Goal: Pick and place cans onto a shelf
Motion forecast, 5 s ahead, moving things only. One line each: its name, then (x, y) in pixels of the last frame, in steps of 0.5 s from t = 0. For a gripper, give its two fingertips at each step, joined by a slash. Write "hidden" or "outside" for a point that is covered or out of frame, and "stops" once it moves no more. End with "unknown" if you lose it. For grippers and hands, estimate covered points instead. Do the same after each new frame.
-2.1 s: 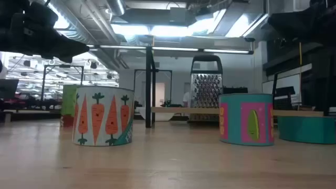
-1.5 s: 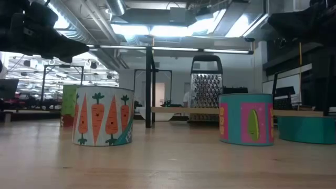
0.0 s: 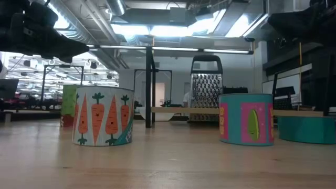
robot's right gripper: (271, 20)/(268, 23) (274, 17)/(270, 20) (273, 13)/(264, 25) outside/(268, 11) (263, 7)/(265, 17) (256, 9)/(261, 14) (246, 29)/(252, 31) (245, 72)/(246, 73) (245, 93)/(242, 92) (243, 101)/(242, 98) (245, 106)/(243, 104)

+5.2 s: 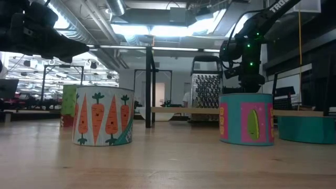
white mixed berries can: hidden hidden hidden hidden hidden hidden (259, 94) (257, 90) (257, 86) (261, 91) (259, 96)
robot's right gripper: (247, 107)/(246, 105) (247, 107)/(247, 106) (247, 107)/(247, 106) (247, 106)/(247, 106) (249, 104)/(249, 104) (253, 94)/(253, 94) (259, 88)/(259, 88) (258, 82)/(258, 82) (258, 76)/(258, 76) (264, 88)/(264, 88) (265, 89)/(264, 89)

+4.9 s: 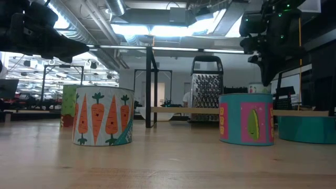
blue and pink corn can: (247, 119) (247, 119) (247, 119) (247, 119) (247, 119) (247, 119) (247, 119) (247, 119) (247, 119) (246, 119) (229, 115)
robot's right gripper: (265, 89)/(264, 89) (264, 90)/(262, 90) (265, 90)/(261, 90) (265, 90)/(260, 90) (255, 75)/(251, 75) (257, 44)/(249, 50) outside outside (306, 34)/(275, 40) (282, 114)/(257, 112) (244, 108)/(242, 108)

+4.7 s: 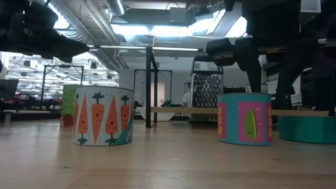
blue and pink corn can: (245, 119) (225, 114) (231, 115) (235, 116) (234, 117) (234, 117) (234, 117) (234, 117) (234, 117) (233, 117) (236, 117)
robot's right gripper: (276, 116)/(258, 115) (224, 94)/(224, 94) (225, 99)/(225, 99) (230, 106)/(230, 107) (229, 105)/(228, 106) (245, 55)/(239, 58) (270, 72)/(259, 73) (263, 95)/(251, 93) (254, 101)/(244, 99) (251, 116)/(242, 114) (245, 114)/(244, 114)

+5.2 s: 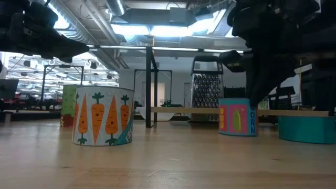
blue and pink corn can: (238, 117) (251, 64) (274, 64) (278, 81) (277, 86) (278, 92) (278, 97) (276, 98) stops
robot's left gripper: (88, 49)/(86, 47) (88, 49)/(86, 47) (88, 49)/(86, 47) (88, 49)/(86, 47) (88, 49)/(86, 47) (88, 49)/(86, 47) (88, 49)/(86, 47) (88, 49)/(86, 47) (88, 49)/(86, 47) (88, 49)/(86, 47) (89, 40)/(87, 38)
robot's right gripper: (249, 107)/(248, 107) (262, 54)/(261, 54) (278, 59)/(278, 59) (281, 79)/(280, 79) (278, 81)/(277, 81) (276, 88)/(276, 88) (276, 92)/(276, 92) (277, 93)/(276, 93) (277, 93)/(275, 93) (270, 82)/(269, 83) (277, 52)/(275, 54)

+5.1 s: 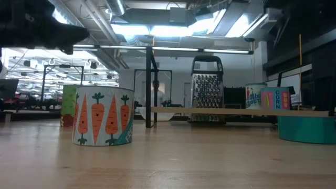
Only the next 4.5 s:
white carrot can: (103, 115) (103, 115) (103, 115) (103, 115) (103, 115) (103, 115) (103, 115) (103, 115) (111, 115) (151, 109)
robot's left gripper: (89, 32)/(87, 30) (85, 7)/(81, 0) (91, 9)/outside outside (153, 7)/outside (104, 64)/(107, 52) (82, 77)/(88, 67) (87, 108)/(96, 102) (104, 107)/(105, 106) (153, 98)/(153, 98)
robot's right gripper: (280, 48)/(277, 50) (279, 30)/(275, 34) (276, 32)/(272, 35) stops

